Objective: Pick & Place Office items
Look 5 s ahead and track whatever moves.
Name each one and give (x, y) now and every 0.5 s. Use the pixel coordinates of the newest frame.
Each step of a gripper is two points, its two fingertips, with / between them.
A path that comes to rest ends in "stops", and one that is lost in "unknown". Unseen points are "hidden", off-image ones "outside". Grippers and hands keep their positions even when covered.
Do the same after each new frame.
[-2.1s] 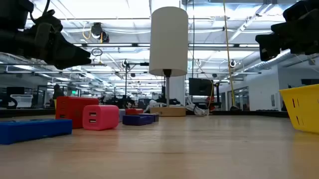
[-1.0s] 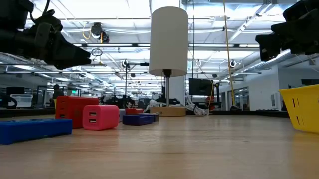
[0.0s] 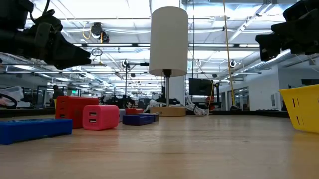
robot's left gripper: (92, 60)/(91, 54) (92, 60)/(91, 54) (92, 60)/(91, 54) (92, 60)/(91, 54) (92, 60)/(91, 54) (92, 60)/(91, 54) (92, 60)/(91, 54) (92, 60)/(91, 54) (92, 60)/(91, 54) (92, 59)/(91, 52) (93, 53)/(93, 40)

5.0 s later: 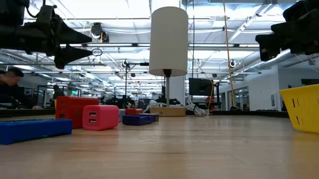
yellow-green USB charger: hidden hidden hidden hidden hidden hidden hidden (122, 64) (139, 27) (146, 30) (161, 28)
robot's left gripper: (93, 53)/(93, 40) (88, 71)/(92, 62) (95, 98)/(100, 97) (101, 109)/(105, 111) (100, 116)/(105, 118) (101, 117)/(106, 118) (104, 113)/(107, 114) (133, 61)/(135, 56) (144, 33)/(144, 25) (150, 37)/(150, 26) (164, 36)/(163, 22)
robot's right gripper: (273, 35)/(259, 43) (273, 35)/(259, 43) (273, 35)/(259, 43) (273, 35)/(259, 43) (273, 35)/(259, 43) (273, 35)/(259, 43) (273, 35)/(259, 43) (272, 33)/(259, 41) (265, 9)/(253, 20) (235, 31)/(230, 37) (189, 38)/(187, 39)

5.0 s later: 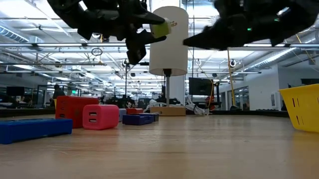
yellow-green USB charger: (161, 28) (157, 31) (156, 31) (156, 31) (160, 25) hidden hidden (318, 38) hidden hidden hidden
robot's left gripper: (164, 36)/(163, 22) (161, 39)/(160, 25) (161, 41)/(159, 25) (162, 42)/(159, 23) (155, 27)/(147, 5) (120, 5)/outside (89, 22)/(78, 6) (88, 30)/(80, 16) stops
robot's right gripper: (189, 38)/(187, 39) (163, 30)/(160, 28) (160, 36)/(158, 33) (160, 32)/(159, 31) (169, 21)/(168, 24) outside outside outside outside outside outside

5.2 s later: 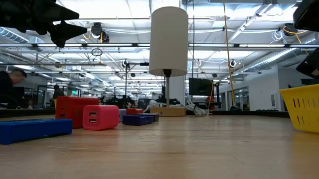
red USB charger: (134, 112) (134, 112) (134, 112) (134, 112) (134, 112) (134, 112) (135, 112) (138, 112) (140, 103) (136, 69) (109, 68)
robot's left gripper: (88, 30)/(80, 16) (88, 30)/(80, 16) (90, 38)/(85, 23) (99, 64)/(101, 52) (114, 96)/(126, 91) (125, 109)/(142, 108) (127, 117)/(144, 120) (126, 116)/(138, 119) (132, 106)/(141, 107) (135, 71)/(142, 66) (108, 74)/(114, 67)
robot's right gripper: outside outside/(269, 18) outside outside outside/(226, 3) (221, 6)/(228, 8) (221, 6)/(228, 8) (221, 6)/(228, 7) (220, 9)/(227, 9) (219, 12)/(226, 11) (217, 15)/(224, 14)

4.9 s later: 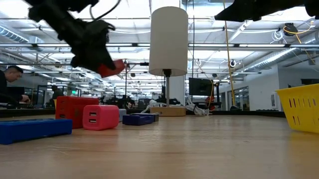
red USB charger: (111, 69) (111, 57) (115, 51) (119, 45) (125, 48) (138, 43) (145, 36) (152, 33) (157, 30) (157, 26) (172, 11)
robot's left gripper: (109, 74)/(115, 68) (112, 66)/(111, 51) (117, 59)/(109, 39) (125, 57)/(116, 35) (130, 60)/(124, 40) (143, 52)/(138, 34) (148, 49)/(147, 30) (159, 48)/(158, 26) (157, 46)/(154, 22) (151, 45)/(145, 17) (153, 49)/(148, 20)
robot's right gripper: (217, 14)/(224, 13) (207, 22)/(205, 24) (181, 32)/(176, 33) (166, 42)/(163, 41) (163, 35)/(160, 35) (163, 32)/(160, 32) (163, 30)/(159, 29) (163, 31)/(159, 30) (163, 33)/(160, 31) (165, 26)/(163, 27) (179, 10)/(176, 14)

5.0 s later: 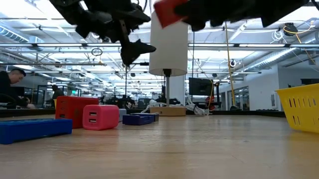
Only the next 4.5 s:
red USB charger: (172, 11) (192, 1) hidden (295, 7) hidden hidden hidden hidden hidden hidden
robot's left gripper: (153, 49)/(148, 20) (107, 36)/(103, 19) (86, 62)/(82, 50) (85, 65)/(82, 56) (85, 65)/(82, 56) (85, 64)/(82, 56) (85, 65)/(82, 55) (85, 64)/(82, 55) (85, 64)/(82, 55) (86, 61)/(83, 49)
robot's right gripper: (179, 10)/(176, 14) outside outside outside outside outside outside outside/(302, 38) (231, 26)/(223, 34) outside/(199, 1)

